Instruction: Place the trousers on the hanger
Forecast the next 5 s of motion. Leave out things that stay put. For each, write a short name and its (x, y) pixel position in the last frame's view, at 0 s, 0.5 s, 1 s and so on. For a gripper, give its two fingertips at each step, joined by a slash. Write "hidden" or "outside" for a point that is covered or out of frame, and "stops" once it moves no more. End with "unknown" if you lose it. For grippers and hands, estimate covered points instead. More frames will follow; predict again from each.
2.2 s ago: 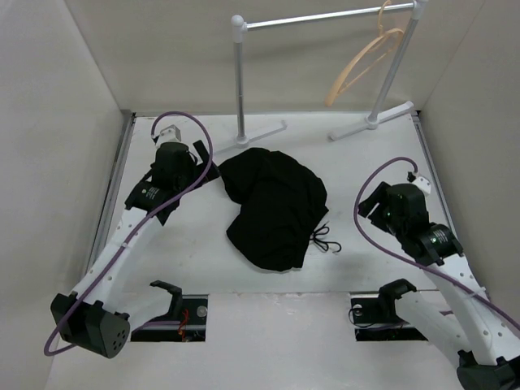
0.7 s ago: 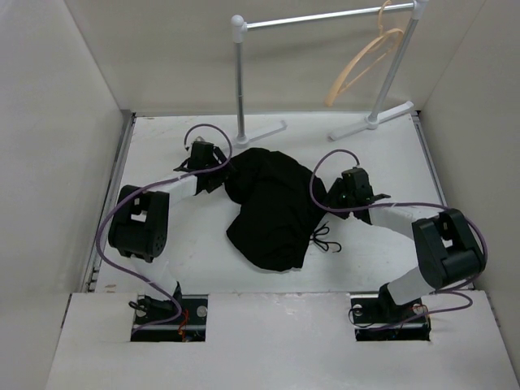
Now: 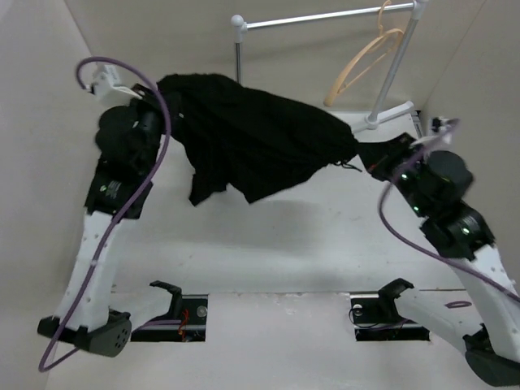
black trousers: (251, 135) (269, 180) (293, 198) (297, 199) (297, 199) (292, 197) (272, 188) (272, 190) (272, 189) (262, 192) (252, 193)
robot's left gripper: (174, 92)/(177, 90) (182, 98)/(201, 92) (192, 173)/(217, 166) (178, 193)/(191, 182) (189, 214)/(197, 208) (187, 179)/(188, 178) (157, 114)/(167, 100) (157, 217)/(169, 201) (167, 211)/(168, 209) (131, 173)/(133, 170) (141, 165)/(142, 163)
robot's right gripper: (358, 142)/(358, 142) (382, 136)/(382, 136) (401, 171)/(401, 171) (369, 174)/(381, 187) (347, 207)/(361, 216) (348, 209)/(363, 220) (346, 209)/(363, 220) (353, 217)/(360, 222) (350, 215)/(362, 225) (346, 220)/(361, 232) (353, 233)/(363, 241)

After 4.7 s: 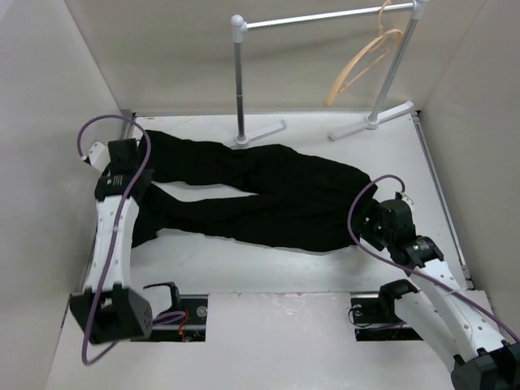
black trousers: (256, 193) (250, 193) (251, 193) (254, 194) (254, 195) (254, 195) (250, 195) (250, 196) (250, 197) (252, 204) (250, 208)
robot's left gripper: (142, 180)/(143, 178) (141, 168)/(147, 161) (143, 196)/(154, 181) (159, 225)/(171, 213) (176, 217)/(193, 211) (170, 208)/(172, 208) (112, 175)/(126, 167) (138, 239)/(150, 225) (150, 244)/(154, 237) (145, 259)/(146, 257) (135, 215)/(143, 200)
robot's right gripper: (347, 221)/(363, 233) (351, 234)/(364, 245) (367, 233)/(367, 233) (379, 201)/(392, 218) (343, 211)/(358, 221) (328, 220)/(344, 228) (330, 222)/(346, 230) (336, 229)/(347, 236) (358, 236)/(364, 243) (373, 238)/(373, 238) (375, 217)/(386, 232)

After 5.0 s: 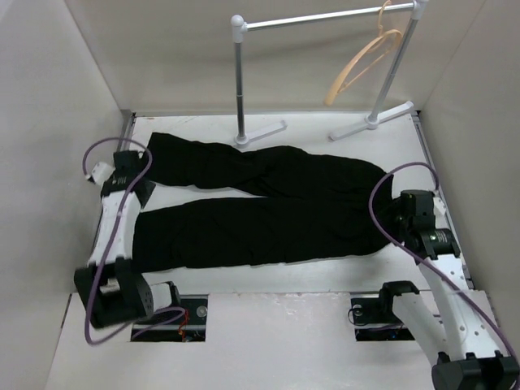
robot's left gripper: (137, 209)/(146, 194) (157, 187)/(161, 179) (150, 147)/(151, 146) (130, 151)/(131, 149) (125, 221)/(130, 207) (134, 170)/(144, 157) (144, 167)/(145, 166) (132, 147)/(132, 146) (133, 146)/(134, 145) (135, 146)/(136, 145) (149, 144)/(151, 141)
robot's right gripper: (376, 217)/(384, 228) (344, 214)/(353, 220) (346, 222)/(359, 233) (360, 225)/(371, 238) (366, 223)/(378, 239) (364, 223)/(364, 224) (354, 211)/(368, 223) (382, 173)/(386, 178) (375, 162)/(383, 170) (381, 165)/(381, 165) (402, 160)/(402, 160)

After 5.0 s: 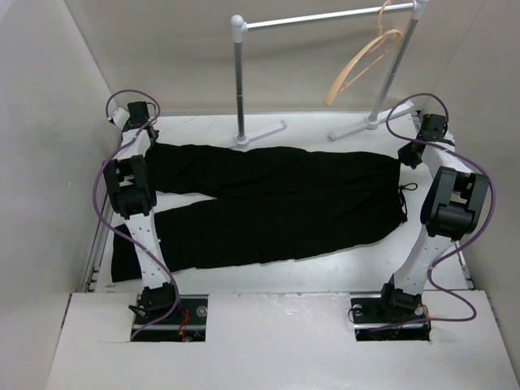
robot's left gripper: (149, 144)/(151, 141) (139, 154)/(145, 142) (146, 190)/(151, 180) (137, 191)/(139, 182) (129, 209)/(133, 193) (138, 234)/(142, 221) (136, 207)/(139, 200) (129, 231)/(133, 215) (136, 264)/(137, 253) (133, 246)/(133, 244) (137, 242)/(137, 241)
robot's right gripper: (402, 160)/(402, 160) (395, 145)/(405, 159) (363, 179)/(371, 187) (359, 195)/(370, 208) (346, 215)/(350, 218) (329, 226)/(335, 230) (332, 227)/(342, 233) (336, 227)/(339, 229) (335, 226)/(349, 235) (372, 230)/(379, 242) (379, 234)/(379, 234)

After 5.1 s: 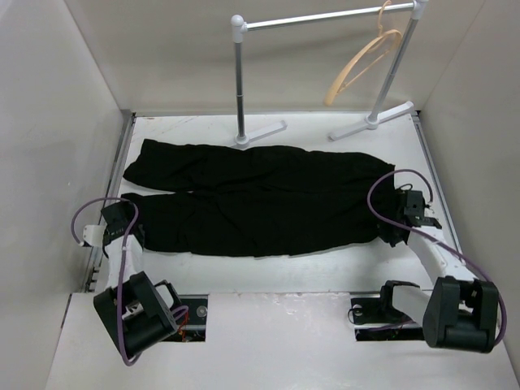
black trousers: (260, 201) (262, 184) (264, 172) (265, 168) (265, 168) (265, 168) (265, 174) (268, 209) (267, 210) (267, 211) (303, 211)
robot's left gripper: (137, 241)/(137, 240) (112, 198)/(113, 196) (132, 134)/(133, 133) (139, 140)/(146, 128) (149, 181)/(157, 159) (154, 181)/(160, 165) (151, 186)/(152, 184) (136, 220)/(139, 213) (137, 210)/(149, 189) (186, 202)/(203, 186) (200, 198)/(218, 183)
robot's right gripper: (380, 233)/(380, 233) (384, 209)/(384, 209) (387, 160)/(387, 160) (378, 134)/(385, 145) (358, 182)/(369, 196) (375, 183)/(385, 202) (384, 190)/(384, 190) (392, 220)/(393, 222) (399, 209)/(407, 234) (396, 220)/(399, 229) (440, 177)/(440, 179)

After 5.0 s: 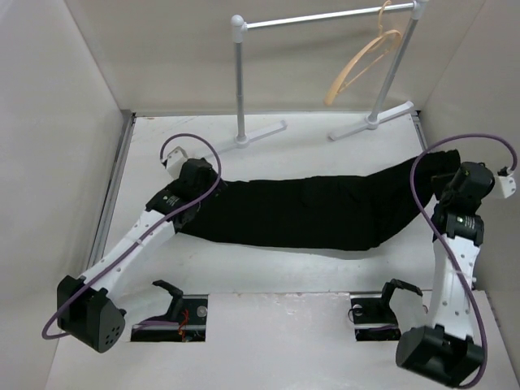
black trousers: (305, 210) (313, 205) (268, 211) (266, 208) (276, 203) (303, 210) (307, 207) (295, 206) (279, 206) (248, 224) (235, 232)
robot's left gripper: (202, 196)/(221, 182) (209, 189)/(230, 176) (168, 208)/(183, 188) (158, 235)/(166, 216) (232, 209)/(244, 201) (287, 207)/(289, 206) (311, 235)/(313, 235) (320, 244)/(325, 243) (213, 200)/(216, 195) (145, 248)/(148, 237) (166, 229)/(174, 215)
robot's right gripper: (442, 174)/(443, 176) (403, 129)/(405, 131) (254, 148)/(256, 149) (211, 186)/(214, 186) (379, 142)/(380, 143) (421, 151)/(423, 153) (427, 140)/(428, 142) (416, 127)/(418, 129) (304, 115)/(307, 116) (175, 208)/(187, 203) (253, 186)/(256, 186)

